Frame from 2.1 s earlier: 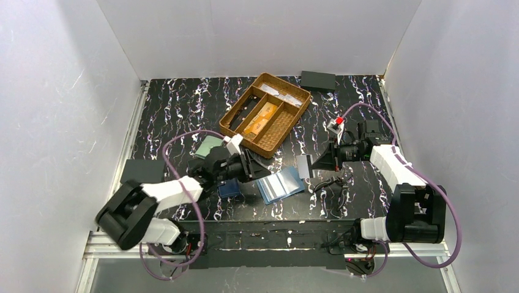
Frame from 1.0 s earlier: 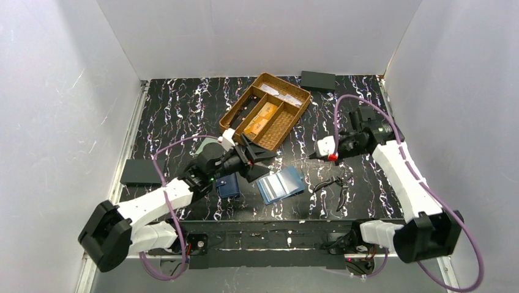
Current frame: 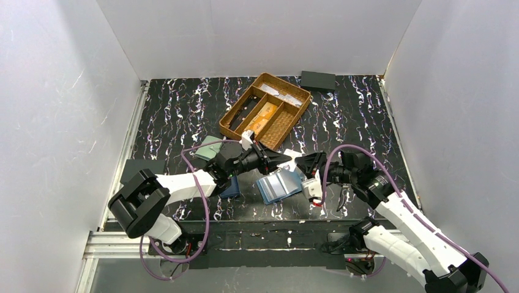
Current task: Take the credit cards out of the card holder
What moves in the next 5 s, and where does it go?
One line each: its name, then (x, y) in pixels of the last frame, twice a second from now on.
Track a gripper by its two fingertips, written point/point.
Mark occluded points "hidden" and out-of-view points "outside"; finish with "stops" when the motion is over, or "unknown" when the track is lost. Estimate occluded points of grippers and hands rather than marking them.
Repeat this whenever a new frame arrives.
white credit card with black stripe: (289, 159) (286, 156) (281, 151) (275, 147) (275, 146) (278, 143) (280, 141) (283, 138) (285, 118) (290, 90) (293, 82)
robot's left gripper: (291, 159)/(291, 158) (286, 154)/(286, 154) (276, 146)/(277, 146) (275, 145)/(275, 145) (274, 144)/(275, 144) (280, 141)/(280, 141) (282, 139)/(282, 139) (255, 144)/(264, 145) (234, 164)/(247, 165) (226, 168)/(242, 171) (221, 171)/(239, 171)
robot's right gripper: (295, 164)/(294, 160) (292, 176)/(298, 150) (291, 152)/(301, 145) (290, 151)/(299, 148) (290, 149)/(297, 147) (284, 148)/(289, 146) (283, 146)/(283, 146) (286, 143)/(286, 143) (290, 112)/(290, 112) (300, 83)/(300, 83) (296, 89)/(296, 89)

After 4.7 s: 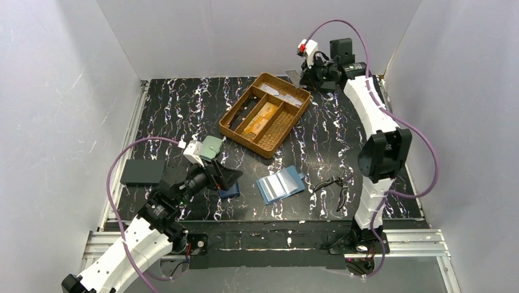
white credit card with black stripe: (294, 79) (291, 85) (290, 93) (289, 97) stops
robot's left gripper: (226, 169)/(242, 171) (221, 170)/(239, 171) (222, 171)/(240, 170) (224, 169)/(241, 168) (237, 180)/(248, 174) (248, 195)/(263, 192) (249, 195)/(266, 193) (252, 190)/(267, 189) (257, 190)/(272, 187) stops
robot's right gripper: (300, 82)/(300, 82) (296, 90)/(296, 90) (292, 99)/(292, 99) (294, 84)/(298, 80) (298, 126)/(306, 107) (301, 170)/(306, 152) (299, 176)/(303, 158) (300, 186)/(300, 167) (295, 195)/(293, 175) (283, 195)/(282, 182) (280, 187)/(280, 185)

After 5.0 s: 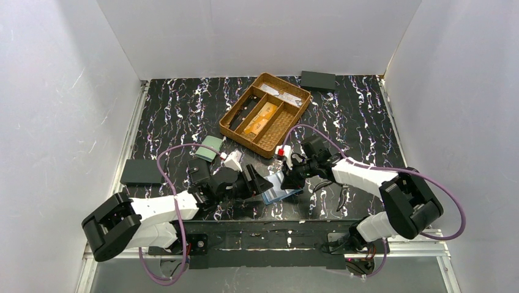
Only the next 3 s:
robot's left gripper: (261, 188)/(272, 184) (264, 188)/(273, 185) (266, 189)/(274, 186) (267, 189)/(274, 187) (268, 190)/(275, 187) (271, 190)/(275, 187) (273, 187)/(277, 184)
robot's right gripper: (281, 187)/(281, 186) (282, 184)/(282, 183) (282, 182)/(283, 182) (283, 182)/(283, 182) (283, 183)/(283, 183) (283, 182)/(283, 182) (283, 181)/(284, 176)

